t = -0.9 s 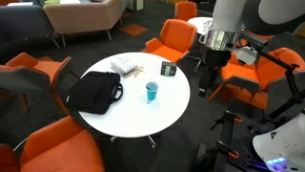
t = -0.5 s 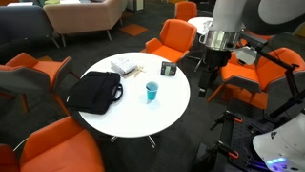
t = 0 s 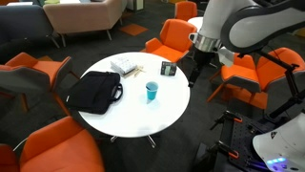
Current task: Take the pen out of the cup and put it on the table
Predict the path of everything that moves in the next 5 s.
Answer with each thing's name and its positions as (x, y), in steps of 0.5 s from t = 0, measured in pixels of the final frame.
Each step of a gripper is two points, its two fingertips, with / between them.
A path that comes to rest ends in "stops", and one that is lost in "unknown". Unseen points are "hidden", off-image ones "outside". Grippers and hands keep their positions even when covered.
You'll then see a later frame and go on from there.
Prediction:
dark pen: (150, 90) (150, 90) (150, 90) (150, 90) (150, 90) (150, 90) (150, 90) (150, 90) (151, 91) (151, 86) (157, 92)
gripper: (195, 77)/(190, 87) (174, 73)/(174, 83) (162, 74)/(164, 83) (157, 80)/(158, 85) (154, 83)/(155, 88) (152, 85)/(153, 90) (151, 86)/(152, 90) (150, 90)/(150, 91) (149, 90)/(149, 90) (149, 84)/(149, 84) (152, 81)/(152, 81)

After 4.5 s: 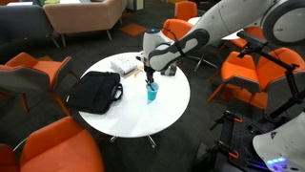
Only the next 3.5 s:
dark pen: (151, 86) (157, 91) (163, 97) (168, 101) hidden hidden hidden (180, 97)
gripper: (149, 84)/(149, 84) (151, 81)/(151, 81) (158, 96)/(158, 96) (167, 101)/(167, 101) (173, 98)/(173, 98) (179, 95)/(179, 95) (175, 92)/(180, 96) (171, 83)/(178, 92)

